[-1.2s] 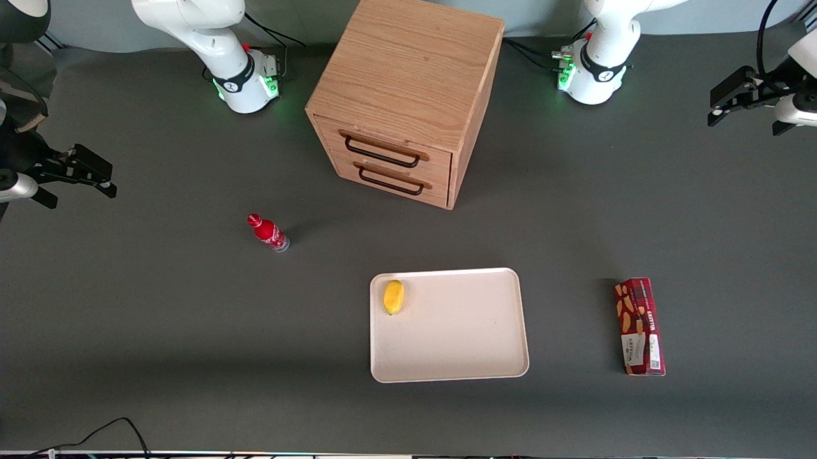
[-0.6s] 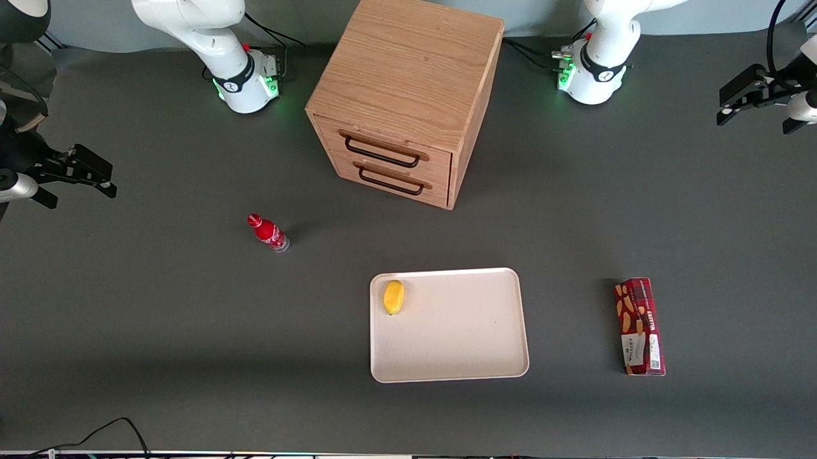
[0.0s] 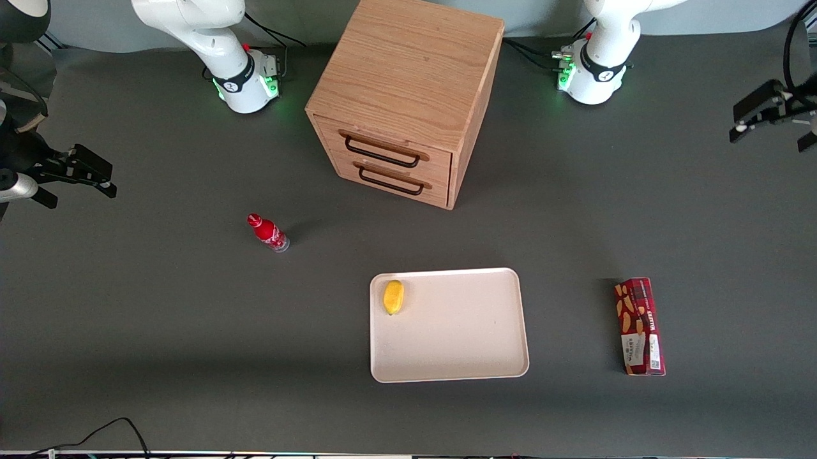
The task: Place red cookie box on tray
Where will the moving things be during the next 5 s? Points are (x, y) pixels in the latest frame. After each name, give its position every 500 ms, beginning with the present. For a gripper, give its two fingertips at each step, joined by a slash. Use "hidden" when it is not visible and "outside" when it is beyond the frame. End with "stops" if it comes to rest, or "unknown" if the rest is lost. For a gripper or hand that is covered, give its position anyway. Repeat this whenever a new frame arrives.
red cookie box: (640, 326) (640, 326) (640, 326) (640, 326) (614, 319) (574, 308) (534, 297) (512, 297) (504, 305) (496, 313) (495, 314)
gripper: (731, 138)/(794, 147) (686, 303)/(734, 308) (625, 350)/(664, 351) (629, 350)/(662, 352) (641, 355)/(653, 355) (666, 315)/(680, 316) (556, 291)/(569, 291) (499, 334)/(510, 334) (490, 335)/(500, 335) (489, 338)/(511, 338) (521, 330)/(565, 327)

